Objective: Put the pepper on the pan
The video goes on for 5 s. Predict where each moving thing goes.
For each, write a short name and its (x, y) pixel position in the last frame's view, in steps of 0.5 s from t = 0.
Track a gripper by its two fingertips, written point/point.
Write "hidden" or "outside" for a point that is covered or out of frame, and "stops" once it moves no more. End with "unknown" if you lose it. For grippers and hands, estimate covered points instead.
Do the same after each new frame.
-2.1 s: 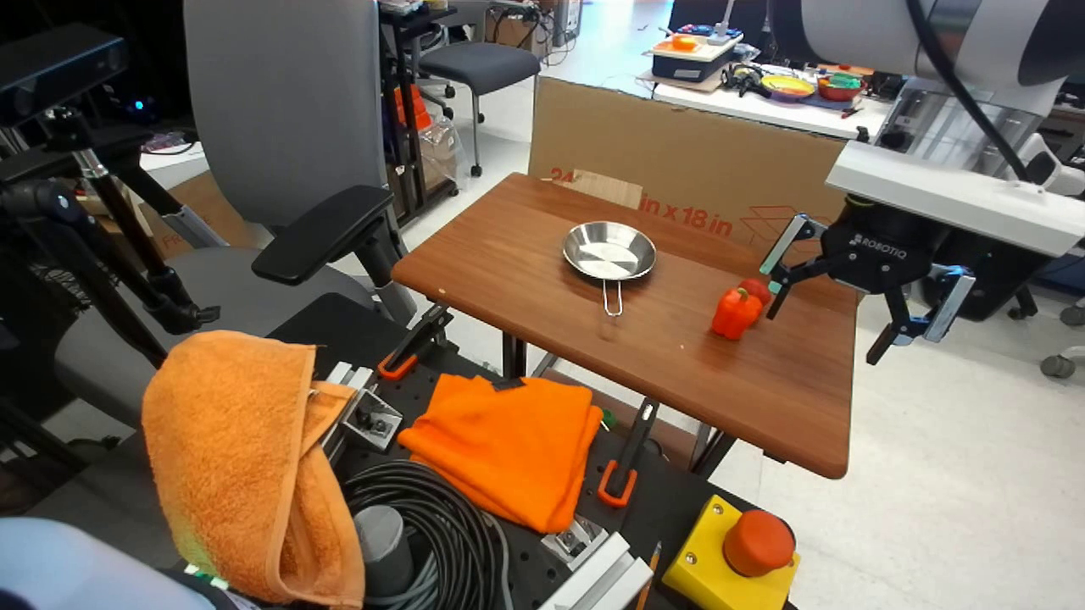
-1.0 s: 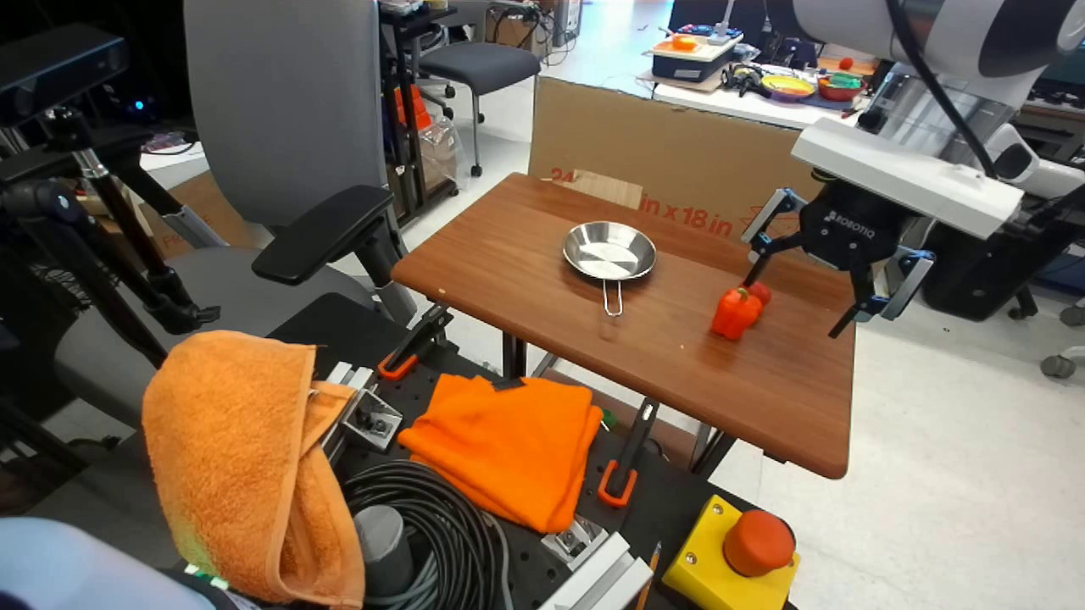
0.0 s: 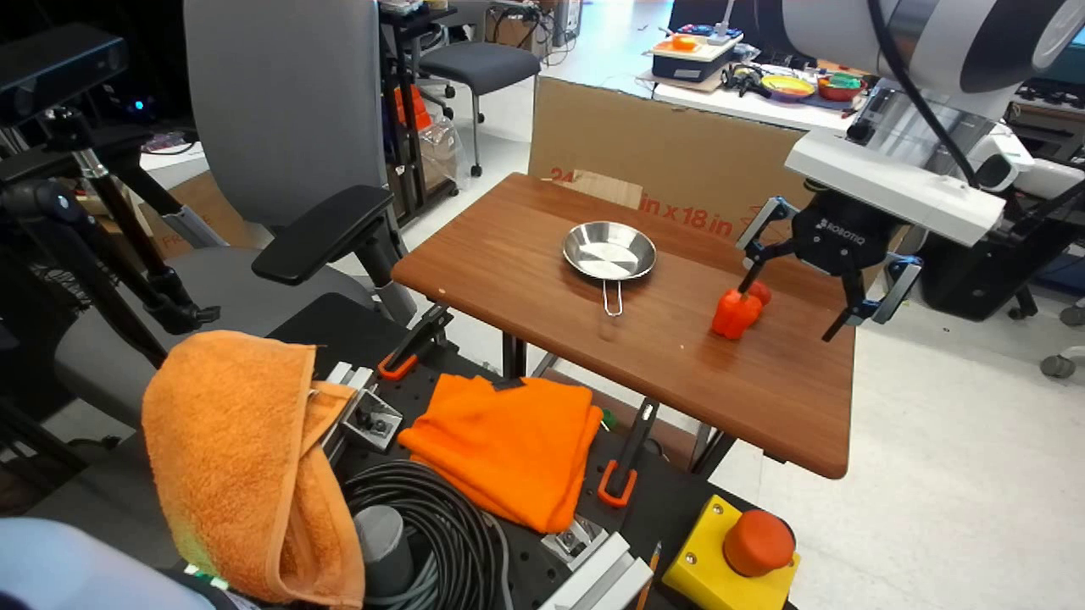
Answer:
gripper: (822, 336)/(746, 294) (830, 333)/(755, 294) (836, 320)/(759, 284) (799, 318)/(727, 281) (791, 335)/(719, 299) (808, 349)/(732, 314) (808, 340)/(732, 307) (810, 336)/(733, 304) (806, 329)/(730, 299) (800, 311)/(724, 286) (777, 304)/(705, 278)

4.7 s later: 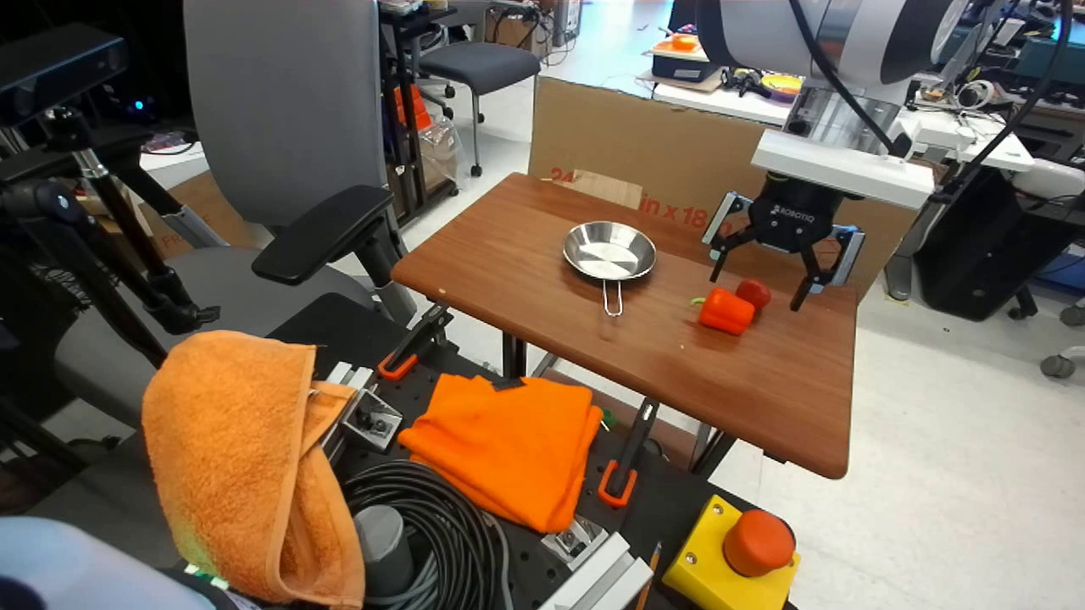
orange-red bell pepper: (726, 312) (726, 312) (726, 312) (726, 312) (726, 312) (726, 312) (726, 312) (731, 312) (736, 313) (746, 315) (758, 315)
gripper: (790, 307)/(716, 282) (767, 305)/(697, 277) (770, 310)/(699, 280) (796, 318)/(721, 290) (819, 331)/(740, 304) (820, 320)/(742, 295) (790, 324)/(717, 298) (782, 345)/(710, 318) (779, 339)/(717, 315) (782, 336)/(723, 313) (762, 334)/(744, 327)

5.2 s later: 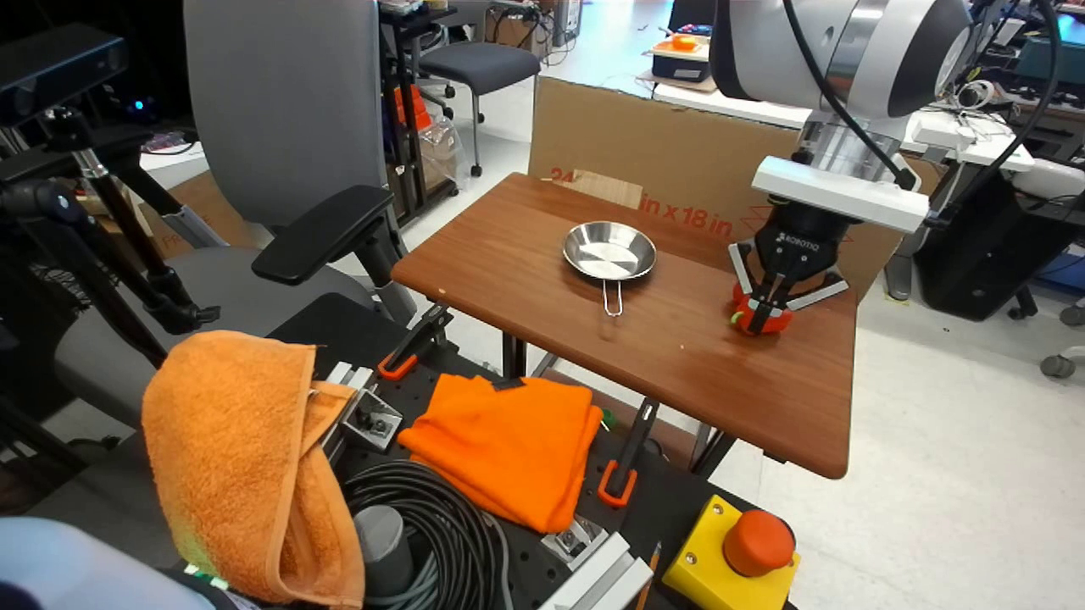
gripper: (755, 332)/(754, 331) (758, 332)/(755, 331) (783, 334)/(738, 317) (817, 334)/(740, 308) (830, 331)/(754, 305) (817, 330)/(741, 304) (796, 333)/(751, 317) (797, 334)/(750, 317) (832, 322)/(753, 296) (830, 294)/(753, 264) (812, 288)/(739, 258)

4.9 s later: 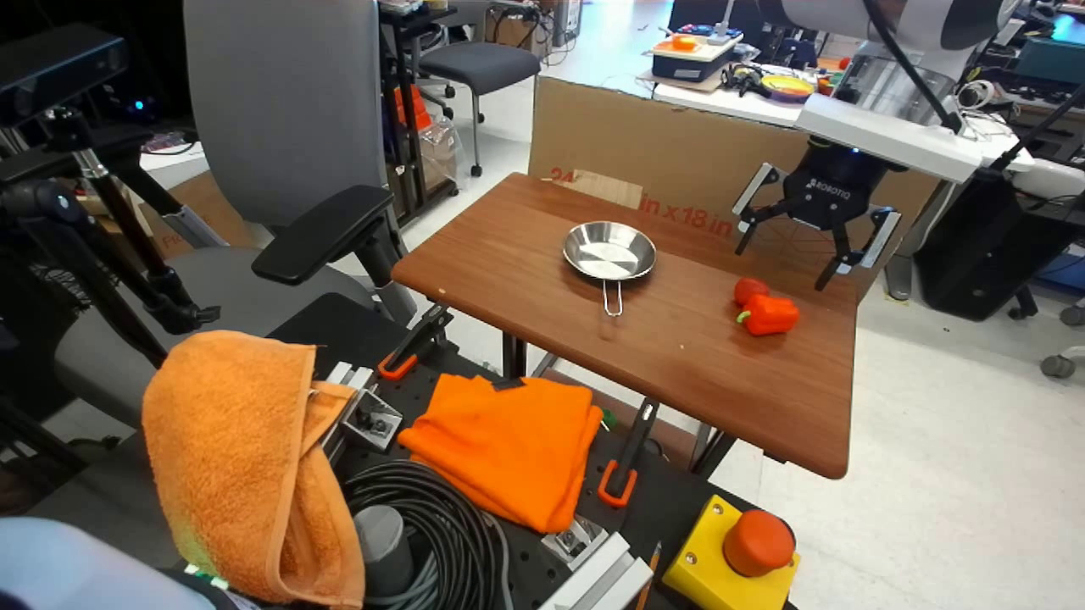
gripper: (815, 287)/(742, 256) (810, 292)/(738, 266) (816, 298)/(743, 270) (821, 328)/(746, 297) (823, 334)/(747, 303) (829, 325)/(754, 296) (832, 322)/(756, 294) (832, 321)/(759, 295) (811, 323)/(772, 308) (792, 319)/(791, 319) (810, 328)/(774, 314)

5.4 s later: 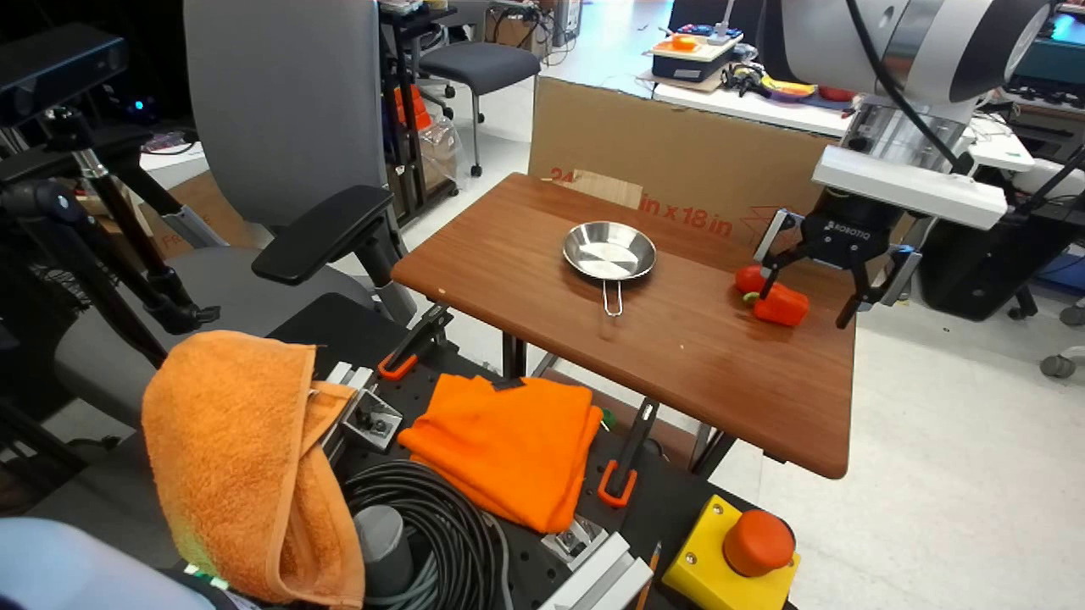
gripper: (836, 325)/(766, 300) (843, 300)/(766, 274) (841, 297)/(764, 272) (862, 290)/(782, 265) (875, 284)/(794, 259) (865, 296)/(786, 271) (855, 307)/(777, 281) (856, 299)/(779, 276) (859, 293)/(782, 271) (844, 295)/(769, 273) (819, 295)/(746, 274)

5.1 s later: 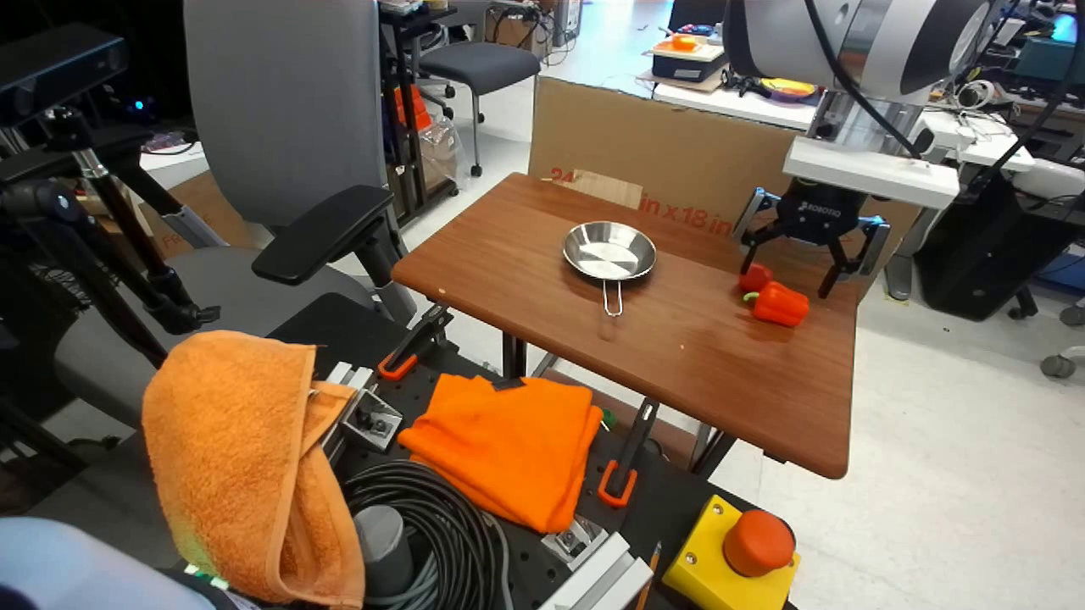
gripper: (818, 295)/(746, 274) (820, 299)/(748, 278) (836, 301)/(763, 279) (814, 305)/(781, 295) (807, 306)/(788, 300) (831, 308)/(770, 289) (839, 310)/(764, 286) (832, 319)/(758, 295) stops

